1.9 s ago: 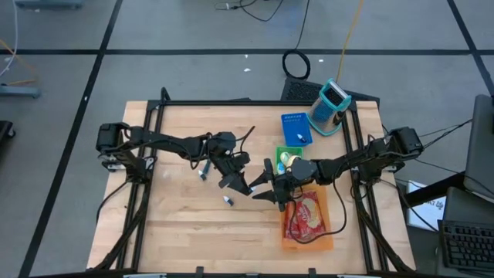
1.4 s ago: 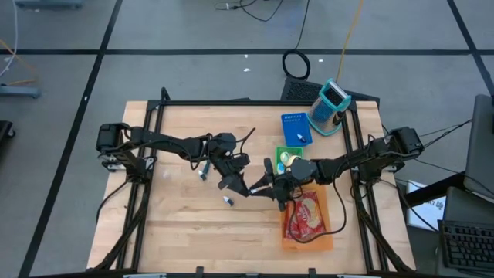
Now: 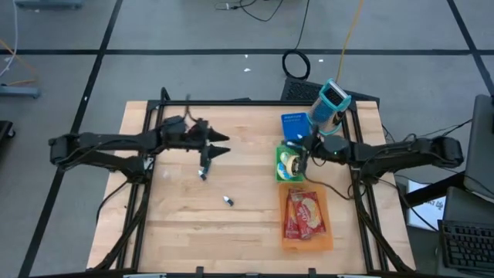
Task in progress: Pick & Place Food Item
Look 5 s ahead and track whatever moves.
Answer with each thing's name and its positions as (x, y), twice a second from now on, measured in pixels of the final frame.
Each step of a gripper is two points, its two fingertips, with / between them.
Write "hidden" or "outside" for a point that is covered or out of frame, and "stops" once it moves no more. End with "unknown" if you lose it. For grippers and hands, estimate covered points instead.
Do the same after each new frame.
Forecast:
small black bottle with white cap: (292, 144) (299, 140) stops
small black bottle with white cap: (228, 201) (228, 201) (228, 201) (228, 201) (228, 201) (228, 201) (228, 201) (231, 199) (239, 186) (250, 179) (252, 181)
robot's left gripper: (231, 140)/(231, 151) (216, 138)/(219, 146) (219, 145)/(223, 150) (224, 165)/(222, 175) (227, 194)/(224, 209) (230, 193)/(228, 206) (228, 195)/(226, 208) (228, 198)/(227, 204) (236, 188)/(236, 191) (247, 180)/(247, 182) (249, 182)/(249, 184)
robot's right gripper: (285, 145)/(286, 142) (299, 134)/(301, 132) (298, 132)/(302, 128) (291, 140)/(295, 133) (289, 150)/(290, 141) (290, 155)/(290, 146) (290, 155)/(290, 146) (290, 155)/(290, 146) (290, 157)/(289, 147) (281, 174)/(281, 162) (257, 182)/(257, 168)

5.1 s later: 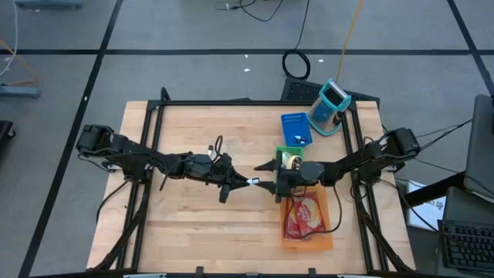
small black bottle with white cap: (252, 181) (252, 182) (252, 183) (252, 185) (254, 186) (262, 174) (284, 154) (298, 140) (299, 135) (301, 132) (302, 131)
robot's left gripper: (249, 182)/(249, 184) (249, 184)/(249, 185) (249, 184)/(249, 186) (249, 184)/(249, 186) (249, 167)/(249, 178) (233, 157)/(235, 166) (221, 153)/(223, 160) (210, 141)/(213, 147) stops
robot's right gripper: (254, 182)/(254, 169) (248, 187)/(247, 178) (248, 187)/(248, 182) (248, 188)/(248, 184) (249, 188)/(248, 184) (258, 175)/(258, 171) (283, 155)/(283, 151) (294, 138)/(295, 135) (293, 135)/(295, 133) (296, 132)/(298, 130) (299, 129)/(302, 127)

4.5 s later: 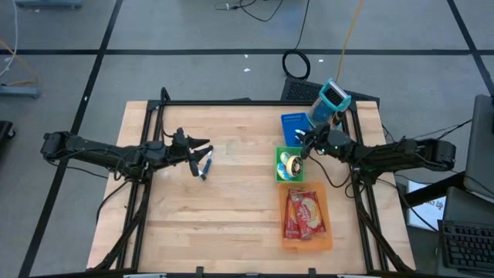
robot's left gripper: (210, 141)/(213, 147) (210, 141)/(213, 147) (210, 141)/(213, 147) (210, 141)/(213, 147) (210, 141)/(213, 147) (212, 145)/(214, 151) (208, 176)/(209, 182) (204, 176)/(204, 183) (207, 175)/(208, 182) (201, 186)/(205, 189) (194, 183)/(200, 185)

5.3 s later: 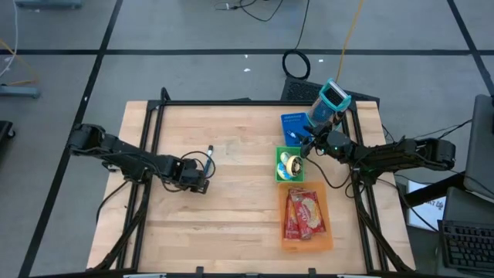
robot's left gripper: (190, 185)/(197, 187) (192, 184)/(197, 186) (190, 178)/(195, 182) (192, 173)/(195, 178) (197, 172)/(200, 179) (204, 176)/(205, 182) (203, 171)/(203, 178) (207, 174)/(207, 181) (205, 175)/(206, 181) (209, 177)/(209, 179) (235, 177)/(235, 180)
robot's right gripper: (296, 132)/(302, 127) (296, 132)/(302, 127) (296, 132)/(302, 127) (296, 132)/(302, 127) (296, 132)/(302, 127) (296, 133)/(302, 127) (296, 133)/(302, 127) (296, 133)/(302, 127) (296, 133)/(302, 127) (293, 135)/(298, 128) (284, 166)/(284, 155)

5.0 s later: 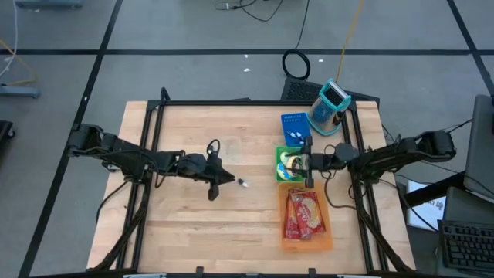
small black bottle with white cap: (243, 183) (253, 178) hidden hidden hidden hidden hidden hidden hidden hidden (292, 137)
robot's left gripper: (235, 177)/(235, 180) (235, 174)/(235, 176) (234, 168)/(235, 170) (234, 168)/(235, 170) (234, 168)/(235, 170) (234, 168)/(235, 169) (234, 168)/(235, 169) (234, 168)/(235, 169) (234, 168)/(235, 169) (234, 168)/(235, 169) (227, 175)/(228, 176)
robot's right gripper: (284, 166)/(284, 155) (263, 176)/(264, 166) (252, 181)/(254, 172) (253, 181)/(256, 173) (254, 182)/(257, 174) (254, 179)/(255, 177) (252, 171)/(252, 168) (275, 144)/(276, 141) (294, 130)/(296, 128) (298, 132)/(302, 129) (293, 133)/(299, 128)

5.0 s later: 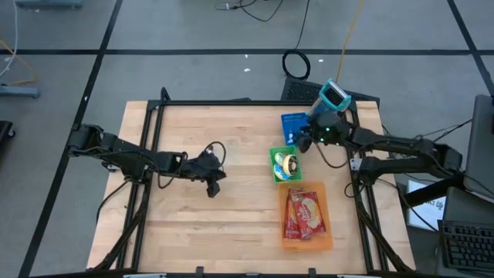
robot's left gripper: (227, 175)/(228, 176) (214, 164)/(221, 169) (207, 166)/(216, 170) (208, 167)/(213, 170) (218, 166)/(220, 168) (242, 169)/(243, 172) stops
robot's right gripper: (293, 133)/(299, 128) (294, 136)/(298, 130) (293, 136)/(298, 130) (293, 136)/(297, 130) (288, 142)/(292, 135) (270, 160)/(271, 151) (257, 170)/(257, 160) (248, 172)/(248, 160) (245, 172)/(245, 161) stops

